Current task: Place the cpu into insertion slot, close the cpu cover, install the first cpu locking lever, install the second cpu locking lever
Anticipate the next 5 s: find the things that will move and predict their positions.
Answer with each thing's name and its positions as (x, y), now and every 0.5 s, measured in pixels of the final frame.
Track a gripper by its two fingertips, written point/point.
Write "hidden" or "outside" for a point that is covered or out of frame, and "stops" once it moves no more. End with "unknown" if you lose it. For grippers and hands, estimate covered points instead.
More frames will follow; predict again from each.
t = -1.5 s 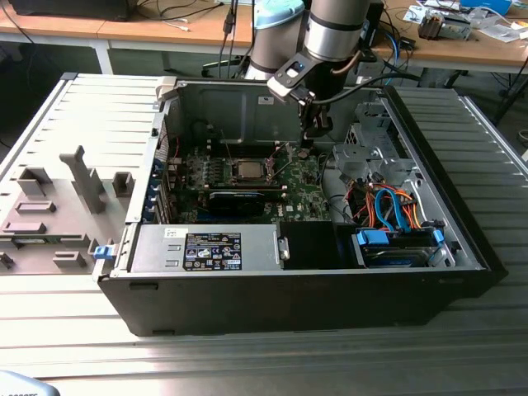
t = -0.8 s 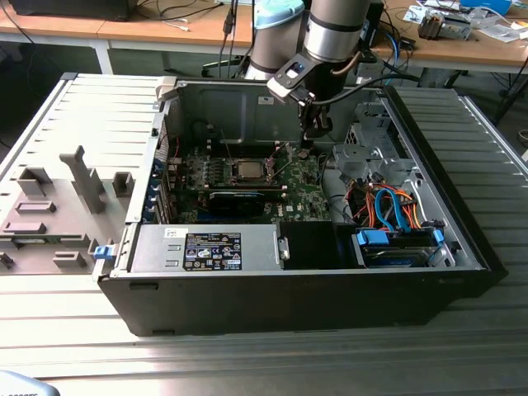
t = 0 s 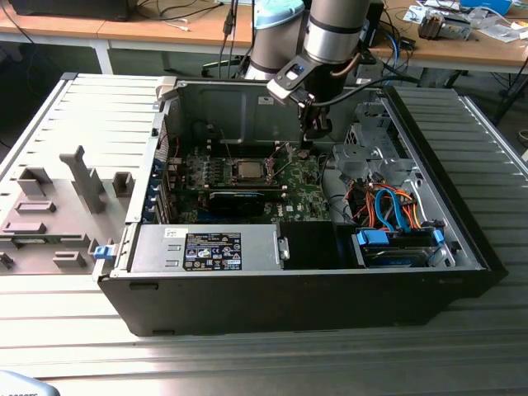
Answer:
gripper: (305, 150)/(305, 149) (305, 150)/(305, 150) (305, 150)/(305, 150) (305, 152)/(305, 152) (304, 155)/(304, 154) (300, 156)/(300, 155) (295, 156)/(295, 155) (292, 156)/(292, 155) (289, 156)/(289, 155) stops

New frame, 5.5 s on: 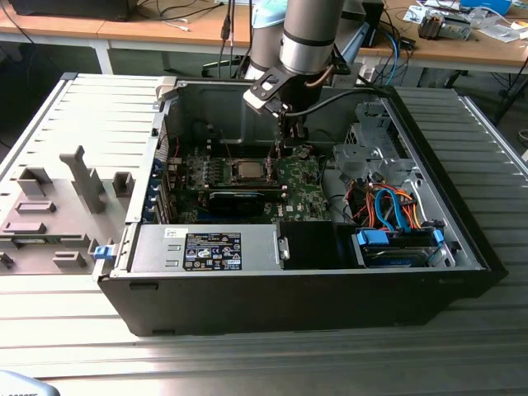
metal CPU socket cover: (272, 158) (271, 158) (270, 158) (268, 158) (267, 158) (266, 158) (265, 158) (264, 158) stops
gripper: (285, 156)/(285, 156) (284, 156)/(284, 156) (281, 156)/(281, 156) (278, 157)/(278, 156) (276, 157)/(276, 157) (273, 157)/(273, 157) (270, 157)/(270, 157) (268, 158)/(268, 158) (267, 158)/(266, 158) stops

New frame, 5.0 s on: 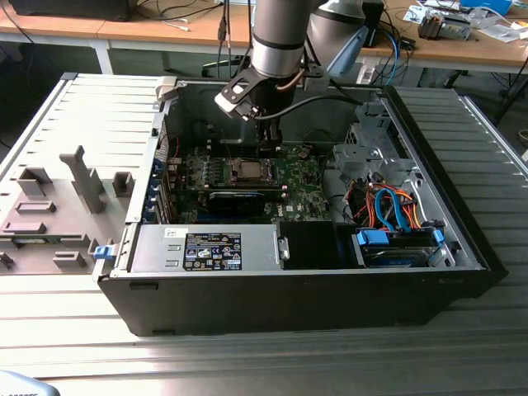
gripper: (263, 159)/(263, 158) (262, 159)/(261, 159) (260, 160)/(260, 160) (259, 160)/(259, 160) (257, 161)/(257, 161) (256, 161)/(256, 161) (255, 162)/(255, 161) (253, 162)/(253, 162) (252, 162)/(252, 162) stops

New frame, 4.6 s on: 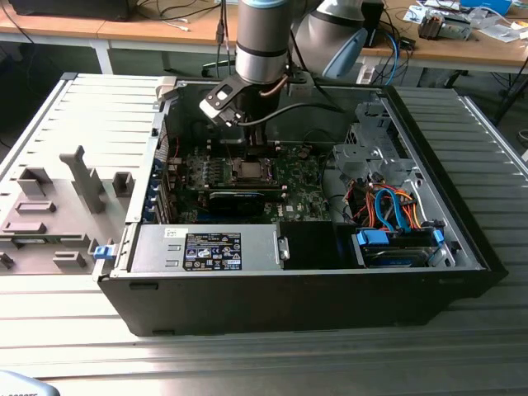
gripper: (251, 163)/(251, 163) (249, 163)/(249, 163) (248, 164)/(248, 164) (244, 165)/(244, 165) (243, 166)/(243, 166) (242, 166)/(242, 166) (241, 167)/(241, 167) stops

